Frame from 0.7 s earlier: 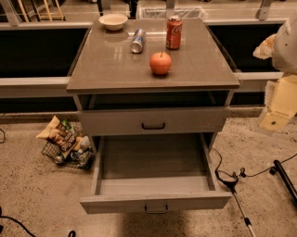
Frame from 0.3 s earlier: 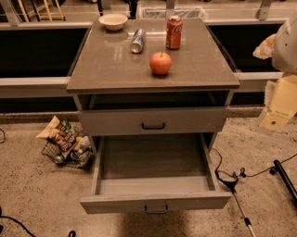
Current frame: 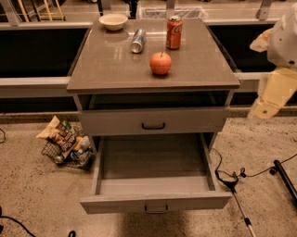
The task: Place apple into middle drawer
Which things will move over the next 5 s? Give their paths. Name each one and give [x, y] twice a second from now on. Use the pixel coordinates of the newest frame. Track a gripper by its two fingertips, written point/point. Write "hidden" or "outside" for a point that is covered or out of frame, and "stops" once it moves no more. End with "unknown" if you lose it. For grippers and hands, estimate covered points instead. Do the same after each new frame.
robot gripper with cream fingers: [253, 120]/[251, 47] [230, 93]/[239, 34] [221, 84]/[233, 29] [198, 81]/[206, 32] [181, 79]/[190, 35] [170, 77]/[181, 37] [164, 75]/[178, 37] [158, 76]/[173, 40] [153, 76]/[166, 45] [151, 75]/[161, 50] [152, 73]/[160, 56]

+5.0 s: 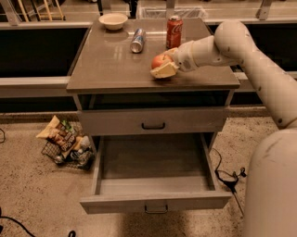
red apple: [162, 65] [162, 67] [162, 69] [162, 80] [160, 106] [159, 125] [158, 129] [161, 144] [162, 158] [163, 166] [162, 167]
robot gripper with cream fingers: [152, 73]/[160, 56] [152, 76]/[158, 58] [152, 79]/[157, 59] [152, 90]/[156, 69] [150, 116]/[155, 95] [149, 134]/[155, 114] [148, 138]/[154, 118] [151, 153]/[156, 133] [153, 168]/[159, 148] [155, 175]/[160, 156] [155, 176]/[160, 158]

